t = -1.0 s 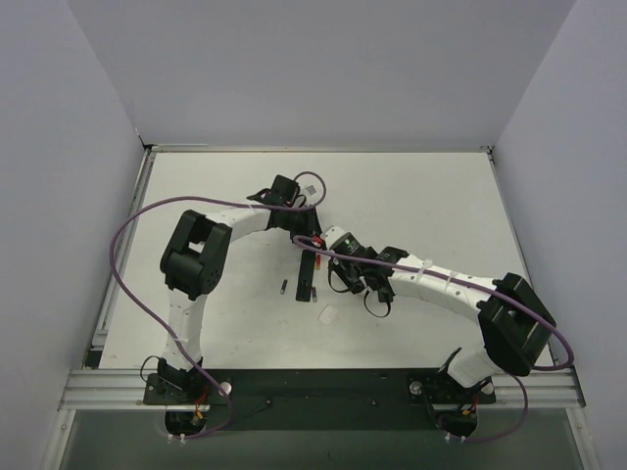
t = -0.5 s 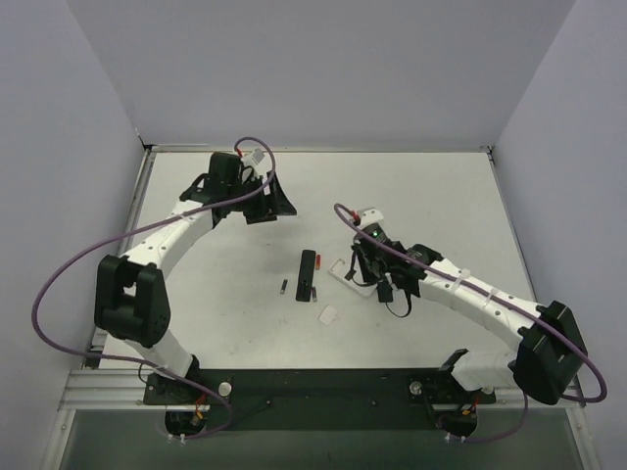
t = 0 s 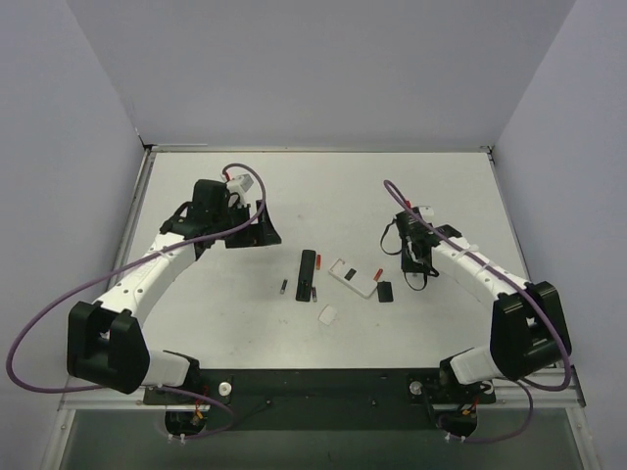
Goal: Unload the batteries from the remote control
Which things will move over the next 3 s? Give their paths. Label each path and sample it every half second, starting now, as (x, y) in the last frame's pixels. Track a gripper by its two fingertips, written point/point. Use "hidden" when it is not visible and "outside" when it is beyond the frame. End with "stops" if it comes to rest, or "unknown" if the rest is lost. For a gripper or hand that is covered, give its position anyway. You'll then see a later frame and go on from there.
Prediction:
small translucent pry tool: (414, 273) (413, 282) (411, 291) stops
robot's left gripper: (255, 242)/(280, 240) (254, 248)/(280, 246) (254, 247)/(280, 246) (255, 241)/(279, 241) (251, 222)/(274, 228) (246, 222)/(270, 229) (245, 221)/(269, 227)
robot's right gripper: (413, 269)/(414, 270) (412, 278)/(414, 278) (410, 283)/(415, 283) (390, 263)/(425, 265) (405, 259)/(439, 263) stops

